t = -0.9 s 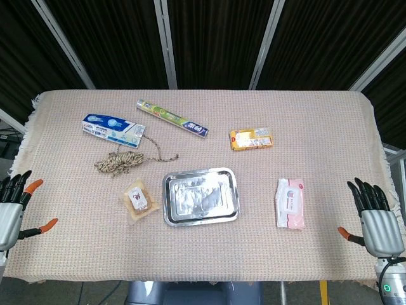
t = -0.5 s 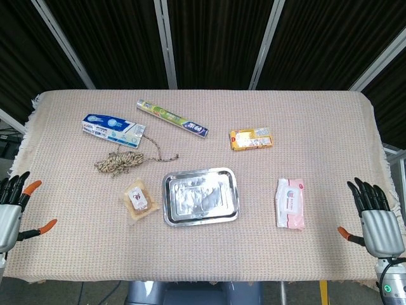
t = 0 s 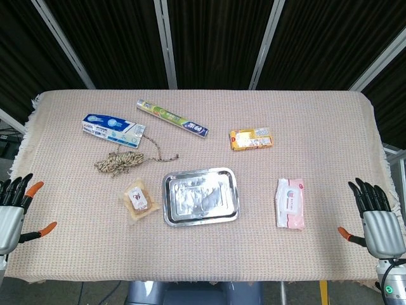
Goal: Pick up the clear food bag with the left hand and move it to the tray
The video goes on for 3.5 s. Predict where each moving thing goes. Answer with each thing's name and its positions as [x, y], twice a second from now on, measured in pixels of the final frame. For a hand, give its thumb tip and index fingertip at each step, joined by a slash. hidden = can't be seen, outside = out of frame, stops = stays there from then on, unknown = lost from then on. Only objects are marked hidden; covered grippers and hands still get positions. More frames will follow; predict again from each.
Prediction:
clear food bag: [139, 201] [139, 201] [139, 201] [139, 201] [141, 201] [149, 200] [165, 195] [189, 209]
left robot hand: [56, 223]/[43, 183] [70, 226]/[67, 182] [107, 226]/[117, 184] [124, 222]/[139, 184] [136, 217]/[148, 185] [146, 207]/[153, 190] [160, 203]/[170, 181] [191, 215]/[206, 177]
right robot hand: [338, 228]/[349, 182] [337, 227]/[346, 181] [340, 229]/[350, 183] [342, 230]/[353, 184] stops

